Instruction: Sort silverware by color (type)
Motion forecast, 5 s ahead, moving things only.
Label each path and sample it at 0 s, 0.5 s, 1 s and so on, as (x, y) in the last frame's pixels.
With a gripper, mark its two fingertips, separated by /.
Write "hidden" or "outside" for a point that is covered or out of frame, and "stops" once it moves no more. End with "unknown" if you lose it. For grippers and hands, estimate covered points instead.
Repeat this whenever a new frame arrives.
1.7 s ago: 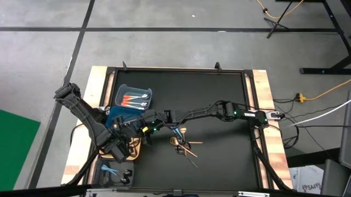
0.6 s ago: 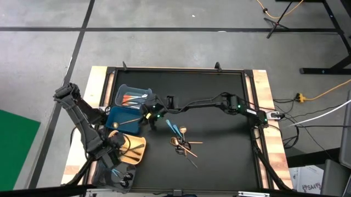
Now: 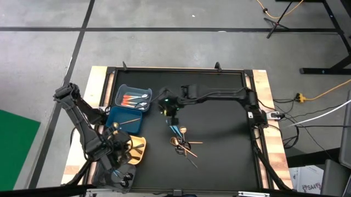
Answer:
left gripper: (127, 136)/(129, 138) (143, 133)/(145, 137) (148, 130)/(150, 133) (150, 126)/(152, 129) (151, 125)/(152, 128) (151, 125)/(152, 128) (152, 126)/(154, 129) (155, 127)/(157, 131) (156, 128)/(158, 131) (158, 132)/(160, 135) (163, 144)/(164, 147)
right gripper: (161, 107)/(162, 114) (179, 100)/(181, 108) (192, 109)/(193, 117) (202, 122)/(203, 131) (196, 133)/(198, 142) (194, 137)/(195, 146) stops

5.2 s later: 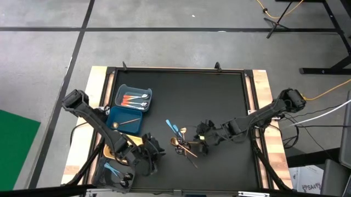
gold spoon: (182, 147) (182, 147) (182, 147) (182, 147) (182, 147) (182, 147) (181, 148) (181, 148) (181, 149) (177, 152) (173, 151)
right gripper: (194, 138)/(194, 146) (195, 148)/(192, 155) (191, 149)/(188, 155) (190, 149)/(187, 155) (190, 150)/(188, 154) (191, 151)/(190, 154) (192, 151)/(190, 154) (192, 151)/(190, 154) (192, 151)/(191, 154) (188, 152)/(187, 155) (184, 150)/(183, 153)

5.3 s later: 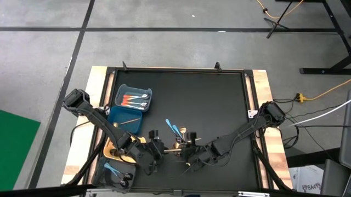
gold spoon: (171, 150) (166, 154) (166, 152) (166, 152) (166, 152) (166, 150) (165, 147) (154, 134) (136, 120) (127, 118) (124, 117)
left gripper: (168, 148)/(167, 154) (168, 148)/(168, 154) (168, 149)/(167, 154) (167, 150)/(167, 153) (167, 149)/(167, 152) (168, 148)/(168, 151) (165, 145)/(165, 148) (153, 132)/(153, 135) (135, 118)/(135, 121) (127, 117)/(127, 119) (124, 116)/(124, 119)
right gripper: (181, 149)/(181, 152) (177, 150)/(177, 153) (175, 149)/(176, 152) (174, 149)/(175, 152) (174, 148)/(175, 152) (174, 147)/(175, 154) (178, 147)/(179, 155) (184, 147)/(185, 155) stops

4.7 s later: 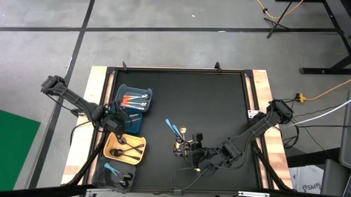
right gripper: (185, 147)/(185, 155) (185, 147)/(185, 155) (185, 147)/(185, 155) (184, 147)/(185, 155) (184, 146)/(184, 154) (185, 149)/(183, 156) (186, 151)/(182, 158) (186, 153)/(182, 159) (186, 154)/(183, 159) stops

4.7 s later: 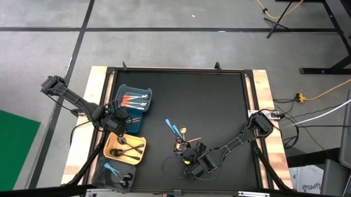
black spoon: (186, 157) (184, 157) (182, 156) (176, 148) (163, 150) (160, 150) (159, 148) (159, 147) (159, 147) (157, 146) (151, 145)
left gripper: (123, 114)/(126, 120) (126, 114)/(128, 121) (130, 114)/(131, 122) (142, 120)/(141, 127) (148, 131)/(147, 137) (155, 142)/(151, 148) (158, 147)/(152, 154) (157, 147)/(153, 152) (156, 147)/(154, 151) (154, 147)/(152, 150) (147, 146)/(146, 148)
right gripper: (186, 155)/(184, 158) (184, 155)/(183, 158) (181, 154)/(180, 157) (175, 147)/(175, 149) (164, 148)/(165, 151) (159, 148)/(161, 151) (158, 146)/(160, 148) (158, 144)/(160, 147) (158, 144)/(160, 147) (159, 145)/(163, 149) (163, 149)/(168, 149)

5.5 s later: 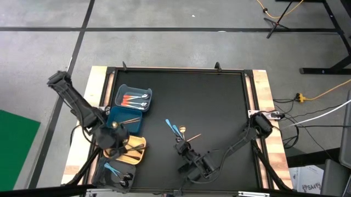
right gripper: (174, 146)/(180, 141) (174, 141)/(180, 138) (174, 137)/(181, 134) (174, 133)/(182, 131) (171, 129)/(179, 127) (171, 131)/(179, 128) (172, 132)/(180, 129) (173, 132)/(180, 130) (174, 133)/(180, 131) stops

